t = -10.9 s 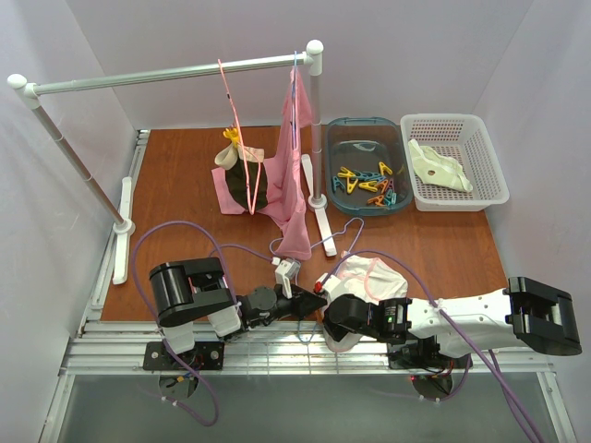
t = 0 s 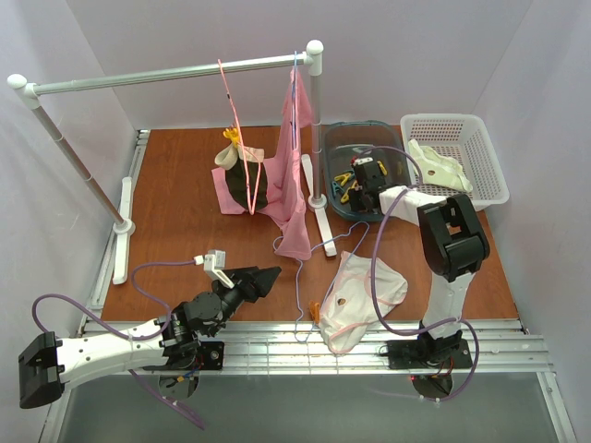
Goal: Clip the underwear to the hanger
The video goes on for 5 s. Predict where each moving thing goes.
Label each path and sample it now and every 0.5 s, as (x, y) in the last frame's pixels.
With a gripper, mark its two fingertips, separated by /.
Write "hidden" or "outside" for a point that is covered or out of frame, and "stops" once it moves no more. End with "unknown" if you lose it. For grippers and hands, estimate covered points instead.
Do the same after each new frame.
left gripper: (281, 269)/(266, 294) (281, 269)/(266, 294) (281, 268)/(265, 294) (281, 269)/(265, 295) (281, 269)/(266, 295) (281, 269)/(266, 295) (281, 269)/(265, 295) (280, 268)/(266, 295) (278, 263)/(271, 292) (276, 259)/(277, 288) (275, 255)/(282, 285)
right gripper: (352, 201)/(362, 203) (363, 205)/(376, 208) (358, 205)/(371, 209) (356, 210)/(367, 212) (354, 209)/(364, 210) (353, 207)/(363, 209) (353, 206)/(363, 208) (351, 209)/(360, 211) (343, 227)/(352, 230) (334, 246)/(344, 250) (326, 265)/(336, 270)

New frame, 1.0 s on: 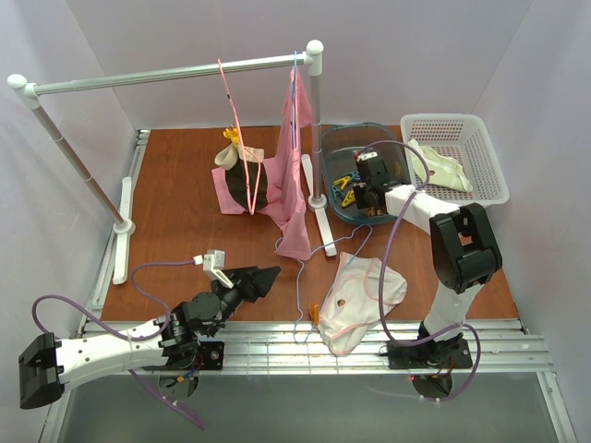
orange clothespin: (373, 211) hidden hidden hidden hidden hidden hidden hidden hidden (305, 291) (304, 291)
left gripper: (281, 268)/(265, 294) (281, 269)/(265, 295) (281, 269)/(266, 295) (281, 269)/(266, 295) (281, 269)/(265, 295) (280, 268)/(266, 295) (278, 263)/(271, 292) (276, 259)/(277, 288) (275, 255)/(282, 285) stops
right gripper: (358, 205)/(371, 209) (356, 210)/(367, 212) (354, 209)/(364, 210) (353, 207)/(363, 209) (353, 206)/(363, 208) (351, 209)/(360, 211) (343, 227)/(352, 230) (334, 246)/(344, 250) (326, 265)/(336, 270) (321, 276)/(331, 281) (323, 276)/(332, 281)

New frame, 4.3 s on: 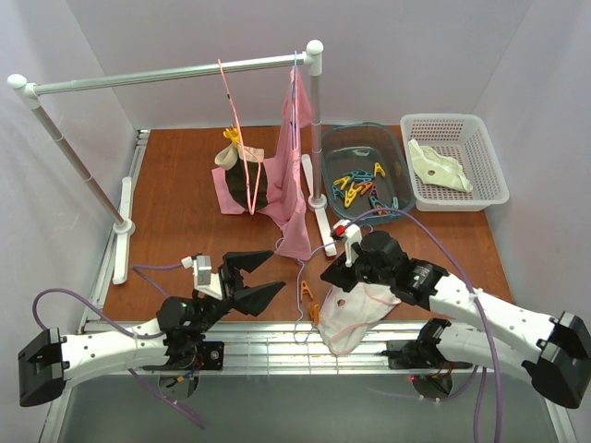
left gripper: (273, 252)/(285, 283) (274, 255)/(286, 285) (274, 258)/(286, 286) (275, 261)/(287, 287) (275, 263)/(287, 289) (276, 266)/(288, 290) (276, 269)/(289, 291) (277, 272)/(289, 293) (277, 275)/(290, 294) (278, 278)/(290, 295) (278, 281)/(291, 297)
right gripper: (320, 276)/(331, 281) (322, 276)/(332, 281) (324, 275)/(333, 281) (325, 275)/(334, 280) (327, 275)/(336, 280) (329, 275)/(337, 279) (331, 274)/(338, 279) (332, 274)/(340, 279) (334, 274)/(341, 278) stops

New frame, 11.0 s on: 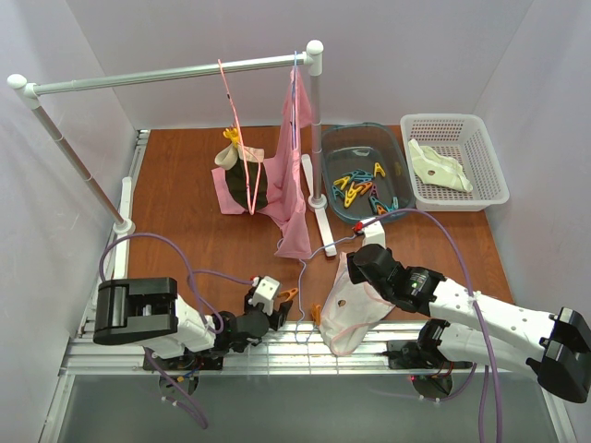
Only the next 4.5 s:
white underwear with pink trim: (356, 303) (356, 303) (357, 304) (357, 305) (358, 307) (361, 315) (367, 326) (367, 319) stops
orange clothespin: (288, 294) (290, 294) (296, 292) (306, 289) (319, 283) (331, 273) (336, 270) (341, 265) (339, 262) (337, 258)
pink shirt: (283, 179) (283, 179) (283, 179) (283, 179) (283, 179) (282, 178) (282, 174) (283, 169) (283, 166) (284, 162)
left gripper: (276, 293)/(293, 302) (280, 293)/(293, 301) (287, 292)/(296, 299) (298, 289)/(305, 296) (310, 282)/(316, 290) (322, 272)/(328, 280) (328, 267)/(332, 275) (332, 263)/(336, 271) (331, 259)/(335, 267) (330, 255)/(333, 263)
right gripper: (350, 277)/(355, 281) (350, 277)/(355, 281) (354, 278)/(358, 282) (354, 282)/(358, 285) (352, 285)/(356, 289) (356, 292)/(360, 295) (364, 300)/(369, 304) (369, 280)/(374, 284) (366, 283)/(370, 287) (363, 285)/(368, 289)

